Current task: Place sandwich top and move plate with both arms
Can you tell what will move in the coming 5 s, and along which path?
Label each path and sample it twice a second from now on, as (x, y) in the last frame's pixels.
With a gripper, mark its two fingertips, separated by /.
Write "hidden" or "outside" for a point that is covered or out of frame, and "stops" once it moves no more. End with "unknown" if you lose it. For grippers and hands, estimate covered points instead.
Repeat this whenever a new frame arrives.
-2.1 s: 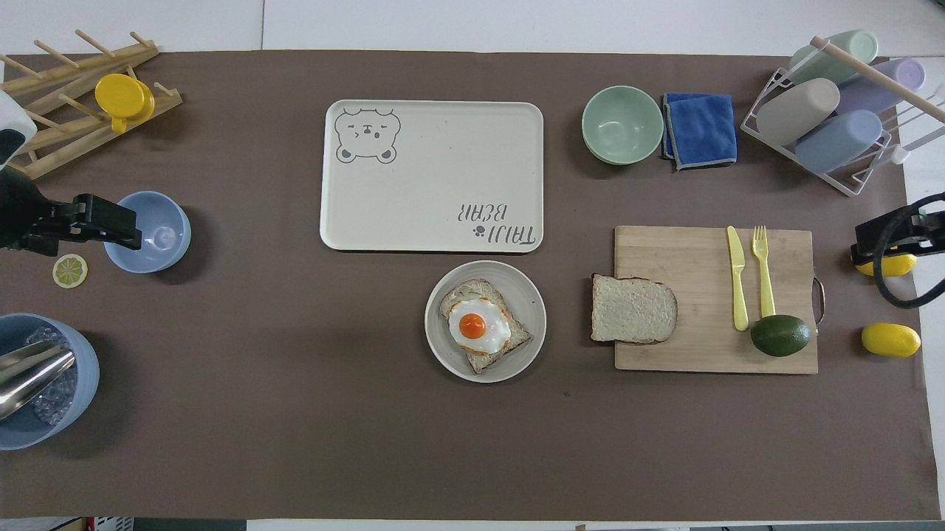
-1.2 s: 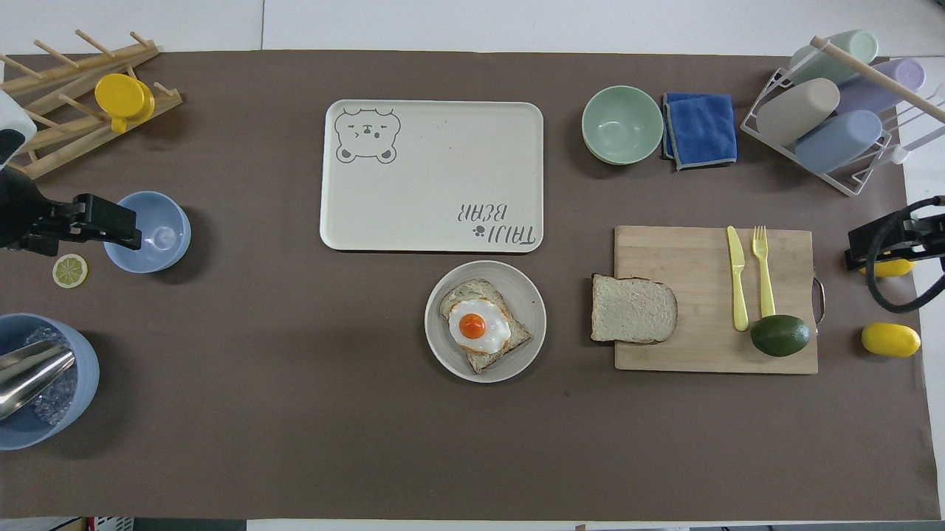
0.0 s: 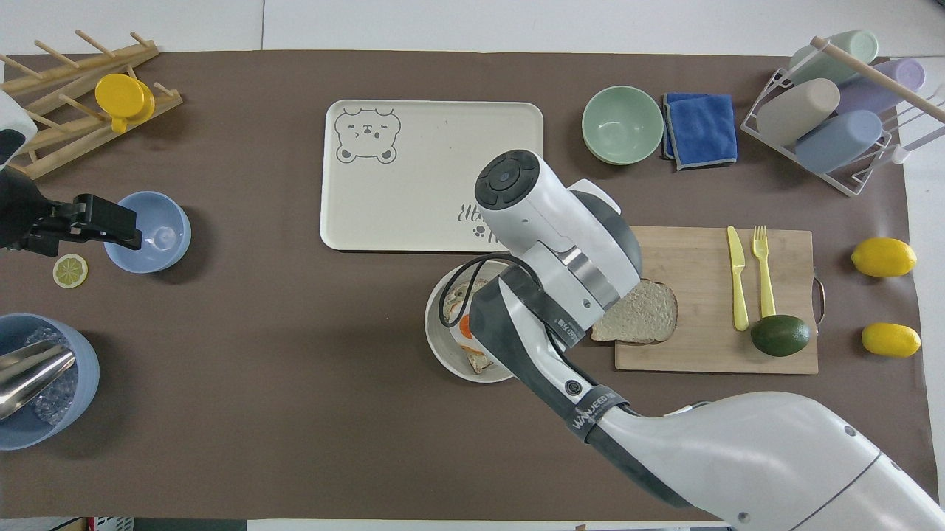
plain bread slice: (633, 310) (633, 310) (633, 310) (635, 310) (624, 305) hidden (493, 307) stops
robot's left gripper: (131, 238)/(52, 246) (131, 238)/(52, 246) (131, 238)/(52, 246) (131, 238)/(52, 246) (131, 238)/(52, 246) (131, 238)/(52, 246) (131, 238)/(52, 246) (131, 238)/(52, 246) (134, 239)/(54, 246) (182, 261)/(105, 264) (308, 296)/(240, 300)
robot's right gripper: (608, 289)/(555, 289) (611, 305)/(583, 304) (614, 313)/(586, 312) (616, 317)/(589, 317) (606, 318)/(599, 318) (557, 305)/(552, 305) (473, 325)/(468, 325) (470, 328)/(453, 329) (546, 285)/(483, 289) (740, 274)/(659, 274) (887, 262)/(804, 252)

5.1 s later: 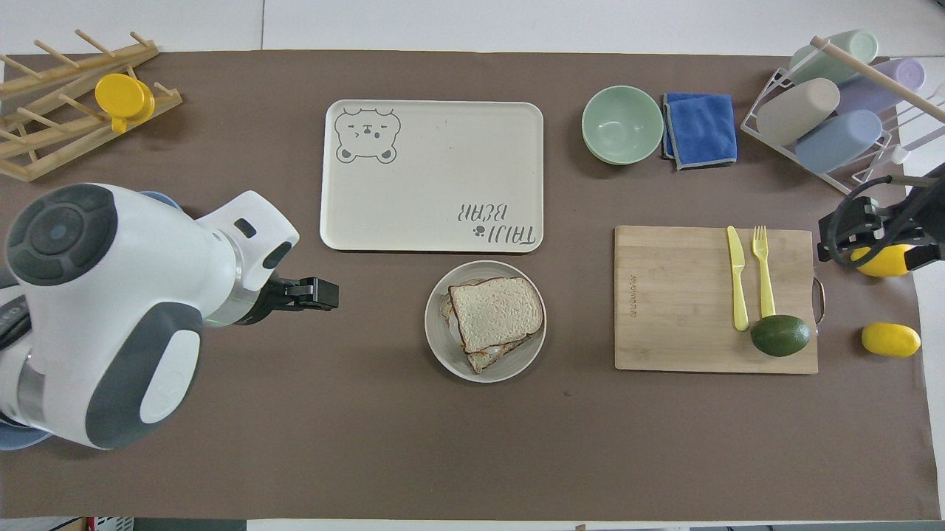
plain bread slice: (495, 311) (495, 311) (495, 311) (495, 311) (495, 311) (490, 306) (484, 299) (441, 216) (424, 164) (429, 142) (437, 152)
round white plate: (484, 322) (484, 322) (484, 322) (484, 322) (484, 322) (480, 316) (474, 310) (434, 229) (419, 176) (424, 153) (433, 165)
bread slice with fried egg: (484, 324) (484, 324) (484, 324) (484, 324) (484, 324) (480, 319) (474, 313) (434, 234) (419, 180) (424, 159) (433, 170)
robot's left gripper: (324, 299)/(258, 302) (438, 317)/(382, 321) (442, 312)/(393, 318) (439, 318)/(398, 322) (437, 321)/(412, 325) (429, 325)/(427, 325) (419, 314)/(417, 314) (372, 240)/(370, 241) (360, 188)/(358, 188) (369, 167)/(367, 168) (375, 172)/(370, 174)
robot's right gripper: (902, 261)/(819, 253) (914, 253)/(831, 253) (876, 259)/(792, 269) (906, 266)/(820, 270) (910, 259)/(824, 263) (944, 258)/(858, 257) stops

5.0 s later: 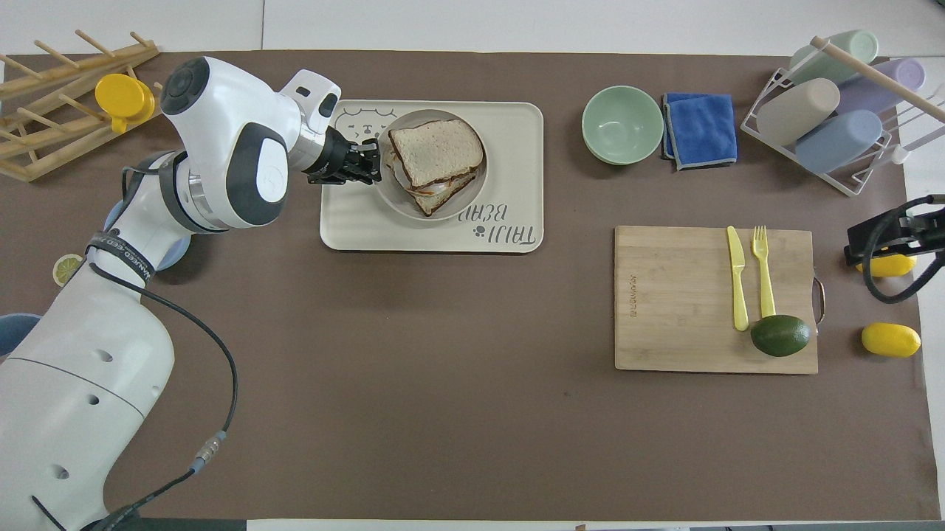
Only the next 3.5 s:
robot's left gripper: (375, 172)/(370, 174) (377, 158)/(335, 176) (289, 136)/(237, 158) (183, 166)/(112, 185) (129, 223)/(45, 242) (145, 262)/(65, 274) (134, 252)/(53, 264) (144, 257)/(63, 263)

